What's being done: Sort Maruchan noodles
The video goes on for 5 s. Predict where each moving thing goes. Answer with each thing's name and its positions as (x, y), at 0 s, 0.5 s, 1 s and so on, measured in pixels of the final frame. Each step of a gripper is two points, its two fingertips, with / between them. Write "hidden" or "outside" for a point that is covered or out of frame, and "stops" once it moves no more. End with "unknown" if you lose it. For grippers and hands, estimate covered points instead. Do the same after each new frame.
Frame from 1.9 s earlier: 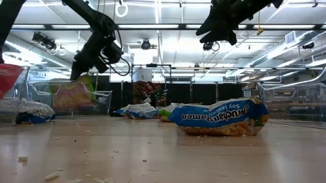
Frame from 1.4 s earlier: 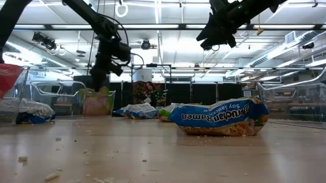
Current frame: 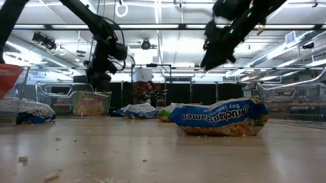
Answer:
green and pink ramen packet: (191, 110) (191, 110) (191, 110) (188, 103) (178, 70) (167, 38) (163, 23) (145, 31) (95, 55) (93, 78) (91, 101)
robot's left gripper: (89, 87)/(92, 90) (106, 65)/(111, 62) (139, 8)/outside (129, 4)/outside (132, 28)/(136, 14) (150, 32)/(152, 14) (153, 25)/(154, 14) (142, 26)/(143, 24) (88, 56)/(87, 56) (84, 84)/(82, 84) (92, 93)/(90, 94)
robot's right gripper: (200, 68)/(204, 71) (180, 92)/(187, 95) (176, 106)/(187, 106) (182, 103)/(183, 103) (168, 41)/(169, 41) (162, 16)/(162, 16) (159, 13)/(160, 14) outside outside outside outside/(199, 3)

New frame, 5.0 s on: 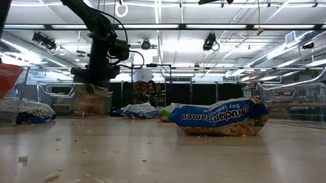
robot's left gripper: (92, 93)/(90, 94) (95, 92)/(90, 95) (92, 80)/(88, 84) (100, 52)/(105, 49) (103, 36)/(109, 32) (105, 32)/(111, 29) (112, 22)/(118, 15) outside outside outside outside
robot's right gripper: outside/(199, 3) outside/(206, 3) (210, 20)/(215, 24) (231, 91)/(241, 90) (232, 106)/(246, 108) (234, 108)/(246, 109) (224, 93)/(225, 93) outside outside outside outside

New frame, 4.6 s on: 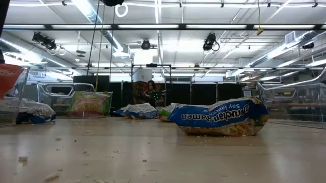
green and pink ramen packet: hidden hidden hidden hidden (83, 67) (77, 94) (80, 102) stops
robot's left gripper: outside outside outside (138, 5)/outside (79, 67)/(76, 68) (77, 91)/(71, 93) (80, 97)/(72, 101) (76, 94)/(70, 99) (76, 74)/(74, 79) (90, 42)/(94, 33) (94, 2)/outside
robot's right gripper: outside outside outside outside outside outside outside outside (178, 47)/(182, 52) (170, 93)/(178, 95) (181, 108)/(185, 108)

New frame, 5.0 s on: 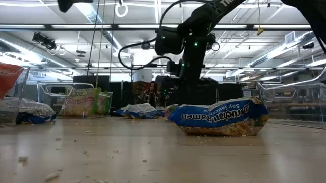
green and pink ramen packet: (183, 112) (178, 81) (182, 37) hidden hidden hidden hidden hidden hidden hidden (139, 2)
robot's left gripper: (94, 2)/outside (115, 11)/outside (155, 21)/(151, 24) outside outside outside outside outside outside outside outside
robot's right gripper: (181, 108)/(185, 108) (179, 70)/(179, 70) (182, 29)/(182, 29) outside outside outside outside outside outside outside outside

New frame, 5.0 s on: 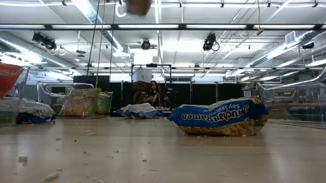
green and pink ramen packet: (139, 2) (85, 56) (70, 90) (71, 103) (71, 105) (71, 105) (70, 103) (68, 97) (68, 93) (69, 93) (71, 94)
robot's left gripper: outside (82, 52)/(81, 55) (75, 81)/(73, 85) (76, 78)/(74, 84) (71, 85)/(76, 84) (68, 95)/(66, 94) (65, 92)/(65, 92) (61, 77)/(61, 77) (62, 82)/(62, 82) (59, 84)/(60, 84) (64, 86)/(67, 85)

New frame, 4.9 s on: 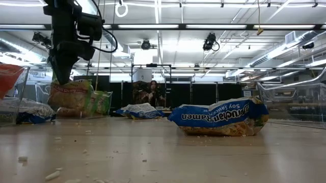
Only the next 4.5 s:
green and pink ramen packet: (70, 95) (76, 90) (76, 93) (75, 93) (75, 93) (81, 92) (85, 90) (82, 98) (80, 102) (80, 102)
clear plastic bin: (73, 101) (74, 98) (75, 100) (75, 100) (75, 100) (79, 98) (82, 96) (81, 99) stops
robot's left gripper: (64, 86)/(67, 85) (70, 82)/(71, 80) (71, 82)/(69, 81) (66, 89)/(65, 88) (69, 90)/(68, 90) (78, 86)/(77, 86) (81, 76)/(79, 77) (81, 77)/(81, 76) (100, 77)/(103, 76) (137, 79)/(141, 77)
robot's right gripper: outside (176, 13)/(179, 20) (178, 23)/(180, 29) (203, 20)/(204, 26) (214, 11)/(215, 19) (202, 8)/(205, 16) (194, 3)/(196, 11) (192, 3)/(193, 11) (190, 6)/(192, 14) outside/(190, 4)

